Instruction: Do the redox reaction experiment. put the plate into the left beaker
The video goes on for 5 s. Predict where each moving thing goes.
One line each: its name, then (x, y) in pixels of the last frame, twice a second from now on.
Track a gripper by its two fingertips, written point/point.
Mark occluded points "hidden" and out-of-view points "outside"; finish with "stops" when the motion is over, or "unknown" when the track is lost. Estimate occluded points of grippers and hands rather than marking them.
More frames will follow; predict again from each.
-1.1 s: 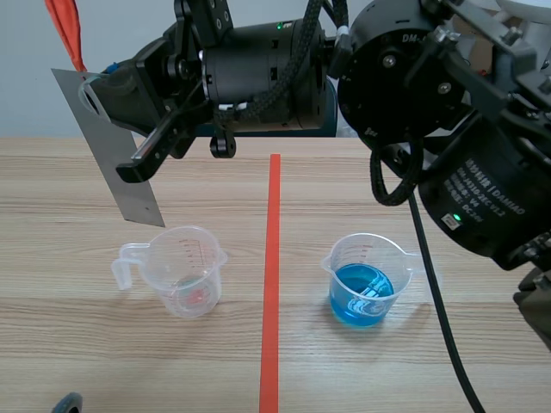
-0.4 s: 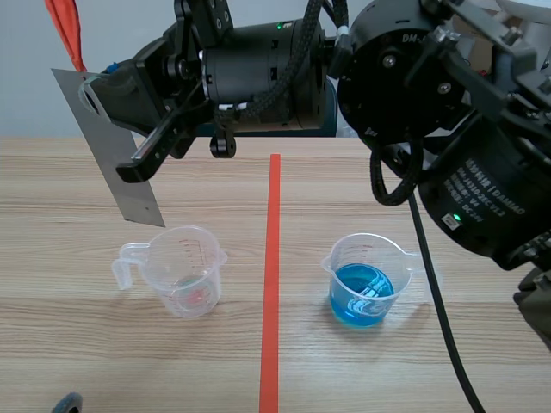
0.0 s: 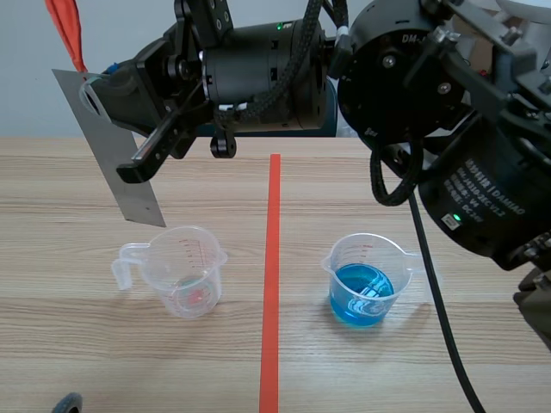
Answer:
metal plate with red ribbon: (111, 144) (119, 151) (143, 174) (155, 224) (164, 237) (170, 245) (173, 259) (172, 265) (170, 268) (168, 272) (166, 275)
robot's right gripper: (96, 92)/(97, 91) (105, 101)/(106, 100) (134, 128)/(135, 128) (146, 186)/(146, 185) (157, 204)/(158, 204) (163, 215)/(163, 214) (146, 231)/(195, 171) (137, 240)/(186, 177) stops

